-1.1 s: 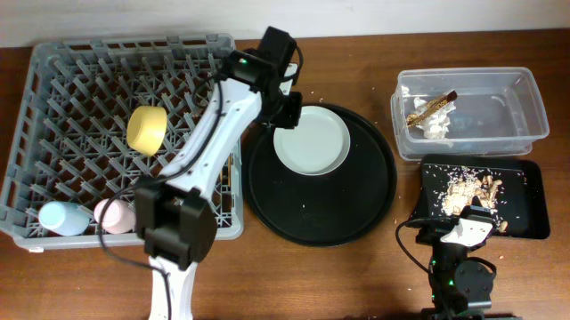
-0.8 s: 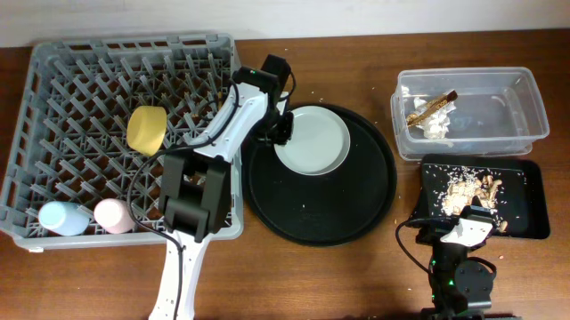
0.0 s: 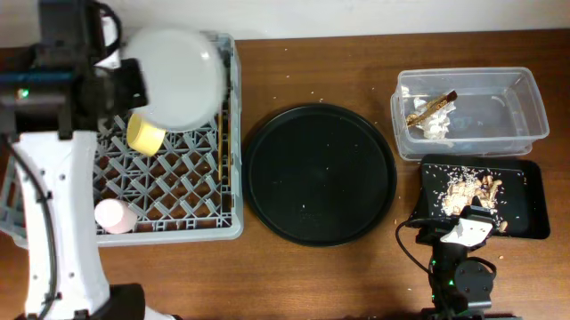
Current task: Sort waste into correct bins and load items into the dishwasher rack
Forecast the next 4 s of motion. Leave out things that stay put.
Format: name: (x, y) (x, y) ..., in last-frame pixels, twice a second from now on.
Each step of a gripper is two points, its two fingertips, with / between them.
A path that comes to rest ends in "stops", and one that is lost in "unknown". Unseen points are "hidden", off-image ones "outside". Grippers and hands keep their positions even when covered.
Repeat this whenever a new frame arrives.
white round plate: (174, 78) (82, 120) (91, 133) hidden hidden hidden (91, 133) stops
robot's left gripper: (129, 88)/(129, 88) (31, 105)/(31, 105) (51, 113)/(64, 112) (167, 113)/(229, 121) (181, 64)/(248, 80) (112, 147)/(175, 147) (148, 204)/(197, 202) stops

